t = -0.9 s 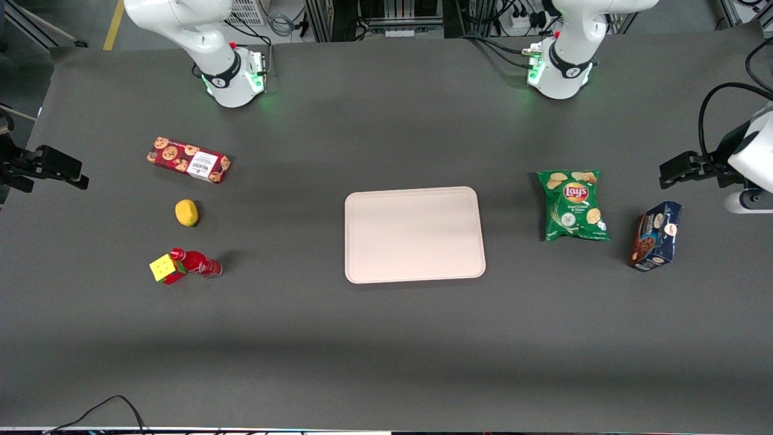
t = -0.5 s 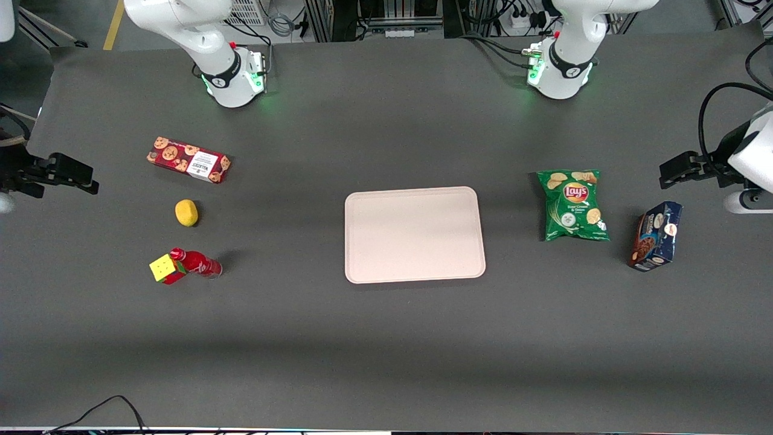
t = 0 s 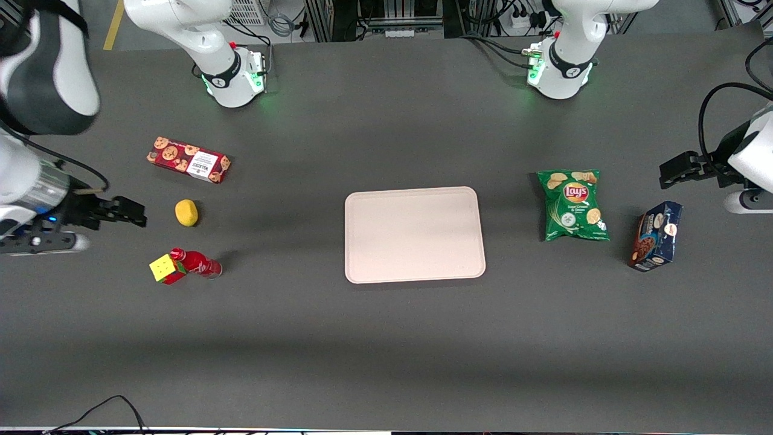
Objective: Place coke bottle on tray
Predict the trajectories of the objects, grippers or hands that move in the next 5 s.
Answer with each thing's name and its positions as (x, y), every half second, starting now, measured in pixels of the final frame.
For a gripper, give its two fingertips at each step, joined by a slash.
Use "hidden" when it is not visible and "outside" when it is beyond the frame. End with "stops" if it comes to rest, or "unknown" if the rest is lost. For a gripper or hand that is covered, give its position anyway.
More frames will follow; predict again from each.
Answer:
red coke bottle: (198, 263) (198, 263) (198, 263) (198, 263) (198, 263) (198, 263) (191, 251) (194, 222) (264, 194) (342, 205) (365, 220)
gripper: (99, 225)/(142, 222) (145, 236)/(182, 233) (154, 249)/(190, 246) (166, 259)/(201, 256) (171, 260)/(198, 257) (180, 260)/(193, 259) (173, 252)/(186, 251) (163, 216)/(179, 213) (239, 180)/(256, 178) (330, 195)/(345, 195) (360, 211)/(374, 213)

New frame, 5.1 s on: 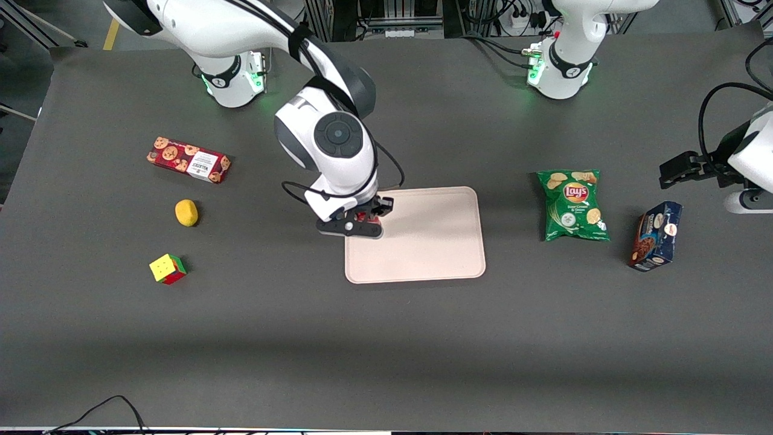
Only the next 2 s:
red coke bottle: (368, 222) (361, 241) stops
gripper: (359, 215)/(373, 216) (348, 238)/(361, 240) (349, 240)/(362, 242) (334, 240)/(371, 245) (230, 235)/(274, 235)

